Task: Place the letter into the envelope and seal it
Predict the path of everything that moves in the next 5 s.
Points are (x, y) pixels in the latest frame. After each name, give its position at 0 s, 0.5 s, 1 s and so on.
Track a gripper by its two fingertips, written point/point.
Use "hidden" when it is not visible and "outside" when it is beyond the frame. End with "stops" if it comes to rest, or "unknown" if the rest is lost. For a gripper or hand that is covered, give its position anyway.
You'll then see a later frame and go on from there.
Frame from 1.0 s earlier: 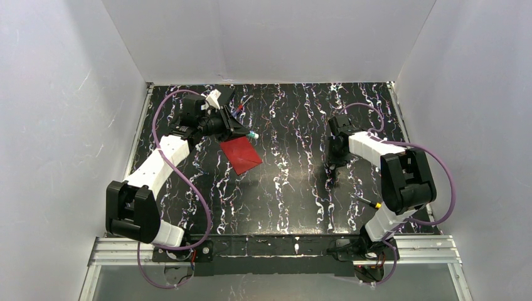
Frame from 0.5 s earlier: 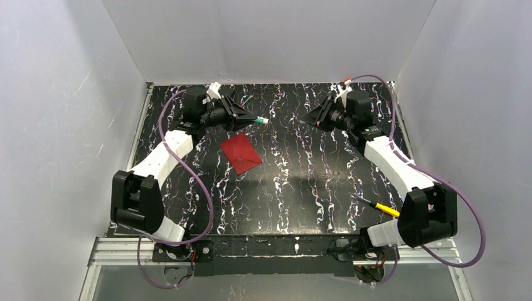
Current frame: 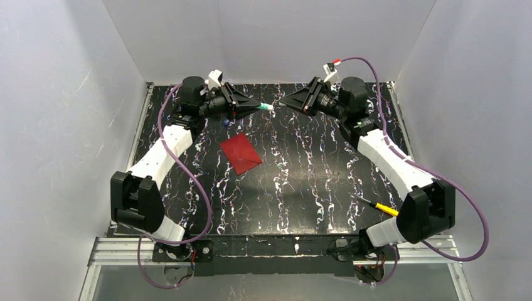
green and white glue stick: (262, 106) (262, 102) (263, 98) (263, 89) (263, 86) (263, 84) (262, 82) (268, 89) (289, 136) (297, 177) (305, 188)
robot's left gripper: (260, 106)/(260, 104) (261, 104)/(261, 102) (261, 101)/(261, 98) (260, 88)/(260, 85) (261, 87)/(260, 84) (262, 86)/(262, 84) (262, 84)/(262, 82) (266, 94)/(267, 90) (245, 139)/(259, 130) (231, 151)/(249, 143) (223, 153)/(242, 148)
robot's right gripper: (282, 99)/(284, 101) (275, 103)/(277, 104) (273, 100)/(275, 101) (272, 86)/(273, 88) (270, 85)/(270, 87) (268, 84)/(268, 86) (266, 81)/(266, 84) (273, 84)/(274, 86) (294, 135)/(297, 138) (296, 171)/(300, 173) (298, 165)/(309, 169)

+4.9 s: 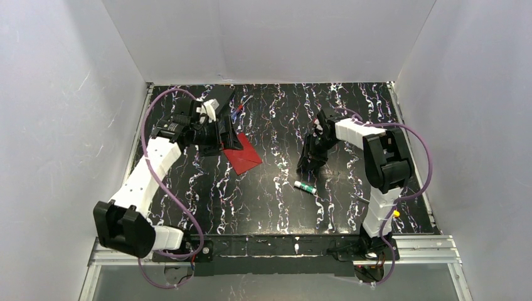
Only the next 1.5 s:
robot's left gripper: (223, 153)/(243, 147) (217, 158)/(237, 150) (172, 156)/(197, 147) (151, 171)/(179, 160)
robot's right gripper: (298, 166)/(307, 170) (303, 160)/(320, 160) (343, 129)/(372, 133) (367, 117)/(400, 123)

